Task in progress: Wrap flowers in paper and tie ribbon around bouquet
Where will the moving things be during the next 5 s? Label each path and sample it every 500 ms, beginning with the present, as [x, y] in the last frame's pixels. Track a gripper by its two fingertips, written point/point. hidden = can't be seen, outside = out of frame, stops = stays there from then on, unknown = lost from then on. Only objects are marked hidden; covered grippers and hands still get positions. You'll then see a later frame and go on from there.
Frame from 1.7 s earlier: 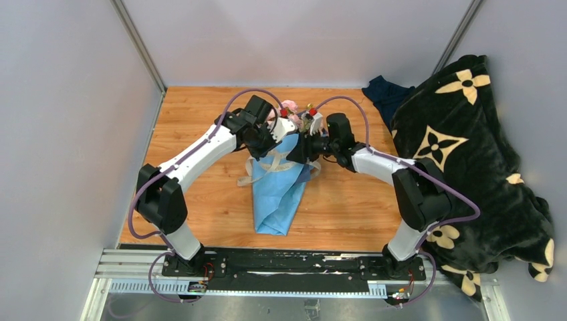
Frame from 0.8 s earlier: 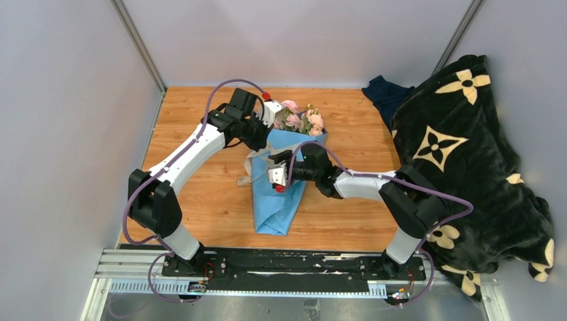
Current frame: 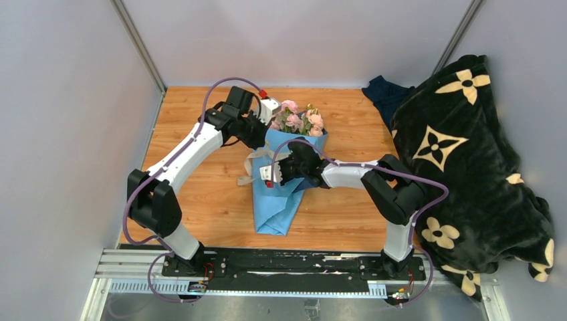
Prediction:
robot's left gripper: [264, 144]/[264, 144] [244, 132]/[253, 139] [268, 152]/[266, 167] [272, 159]/[263, 180] [280, 164]/[274, 183] [279, 172]/[279, 172] [278, 169]/[278, 169] [279, 166]/[279, 166] stops
robot's right gripper: [272, 168]/[272, 168] [276, 178]/[276, 178] [276, 180]/[276, 180] [277, 181]/[277, 181] [276, 183]/[276, 183] [282, 184]/[282, 180] [297, 177]/[300, 170] [280, 178]/[283, 173] [281, 173]/[290, 167] [282, 160]/[291, 157] [284, 153]/[284, 153]

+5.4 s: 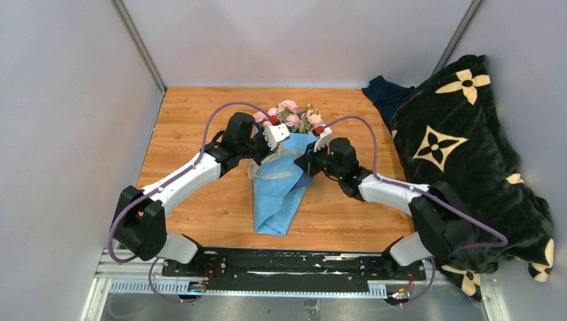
cream ribbon: [270, 166] [270, 166] [270, 166] [270, 166] [271, 166] [271, 171] [275, 174] [274, 174] [274, 173] [280, 173] [283, 179]
robot's left gripper: [276, 151]/[276, 151] [278, 150]/[278, 150] [280, 151]/[280, 151] [281, 153]/[281, 153] [275, 140]/[275, 140] [271, 132]/[272, 134] [271, 168]/[272, 181] [265, 148]/[265, 166] [271, 149]/[270, 157] [240, 149]/[240, 149] [192, 187]/[192, 187]
robot's right gripper: [294, 161]/[294, 161] [279, 165]/[284, 162] [278, 150]/[285, 147] [277, 142]/[278, 142] [285, 147]/[285, 147] [292, 154]/[292, 154] [299, 177]/[299, 177] [300, 180]/[300, 180] [299, 179]/[299, 179] [316, 173]/[316, 173] [358, 174]/[358, 174]

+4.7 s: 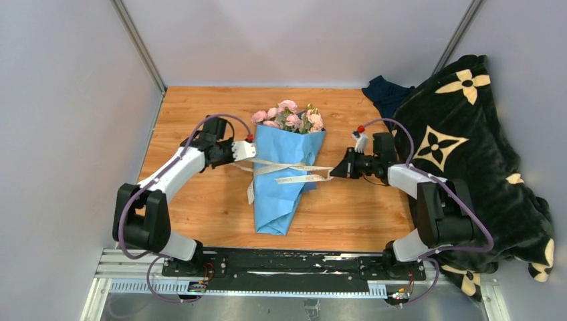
pink flower bouquet in blue paper: [284, 166] [283, 169] [281, 172] [281, 172] [281, 172] [280, 172] [275, 170] [272, 169] [274, 168] [288, 159] [293, 170]
cream ribbon: [283, 173] [283, 183] [283, 185] [283, 186] [283, 188] [283, 188] [283, 186] [280, 187] [280, 186] [285, 177] [288, 183]
robot's left gripper: [221, 157]/[221, 157] [186, 193]/[186, 193] [175, 194]/[175, 194] [201, 185]/[207, 204] [244, 183]/[245, 205] [255, 180]/[256, 196] [252, 179]/[252, 179] [249, 181]/[249, 181] [249, 182]/[249, 182] [257, 175]/[257, 175] [275, 181]/[275, 181]
robot's right gripper: [331, 173]/[331, 173] [367, 173]/[367, 173] [379, 179]/[379, 179] [349, 160]/[363, 158] [309, 188]/[316, 175] [296, 186]/[300, 177] [316, 169]/[316, 169] [291, 188]/[296, 177] [285, 180]/[285, 180] [318, 159]/[318, 159] [332, 161]/[339, 157]

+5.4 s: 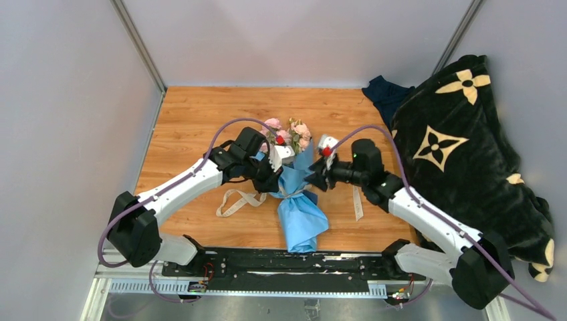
cream ribbon: [289, 193] [289, 198] [290, 198] [290, 198] [297, 194] [294, 190] [289, 185] [288, 184] [286, 188] [284, 199] [282, 205]
robot's left gripper: [279, 189]/[279, 191] [251, 179]/[255, 199] [246, 187]/[243, 202] [240, 189]/[240, 189] [261, 158]/[261, 158] [273, 166]/[273, 166] [264, 142]/[264, 143] [260, 140]/[260, 140] [256, 140]/[256, 140] [261, 188]/[262, 215] [290, 188]/[290, 207]
robot's right gripper: [305, 177]/[310, 168] [293, 186]/[295, 176] [295, 186]/[298, 176] [297, 189]/[299, 179] [297, 185]/[300, 171] [278, 191]/[279, 176] [267, 198]/[269, 187] [271, 193]/[274, 178] [268, 179]/[268, 179] [281, 188]/[281, 188] [286, 193]/[286, 193]

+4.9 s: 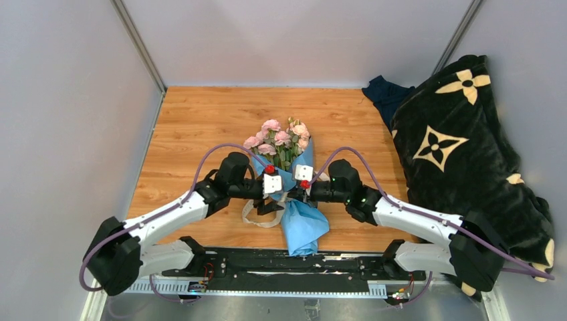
cream ribbon: [282, 205] [283, 205] [285, 203] [287, 202] [287, 202] [287, 202] [288, 201] [289, 200] [294, 197] [300, 194] [303, 191]
robot's left gripper: [284, 186]/[284, 208] [295, 190]/[295, 206] [295, 192]/[295, 192] [292, 190]/[292, 190] [293, 192]/[293, 192] [293, 193]/[293, 193] [288, 183]/[293, 198] [294, 186]/[296, 194] [297, 189]/[297, 189] [291, 189]/[291, 189] [289, 189]/[289, 189]
robot's right gripper: [285, 194]/[285, 194] [287, 195]/[287, 195] [287, 193]/[288, 189] [290, 191]/[295, 178] [287, 196]/[280, 178] [283, 191]/[283, 191] [295, 189]/[295, 189] [292, 183]/[292, 183] [291, 185]/[293, 180] [352, 163]/[364, 163] [349, 187]/[354, 187]

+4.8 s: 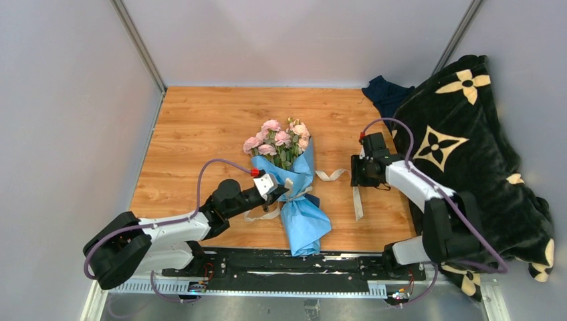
cream ribbon: [304, 192] [302, 190] [291, 186] [277, 189] [275, 200] [270, 203] [268, 203] [267, 201] [269, 200] [271, 198] [279, 200]
robot's left gripper: [289, 188]/[289, 188] [289, 189]/[289, 190] [291, 192]/[291, 192] [291, 196]/[291, 196] [289, 196]/[289, 196] [288, 196]/[288, 196] [282, 171]/[291, 192] [208, 133]/[230, 137] [220, 183]/[240, 184] [239, 172]/[239, 172] [331, 207]/[331, 207]
robot's right gripper: [352, 184]/[363, 184] [353, 186]/[353, 186] [304, 141]/[304, 141] [224, 152]/[231, 139] [282, 169]/[288, 149] [286, 197]/[288, 187] [288, 189]/[288, 189] [285, 183]/[285, 183] [286, 181]/[286, 181] [287, 178]/[287, 178] [285, 174]/[285, 174]

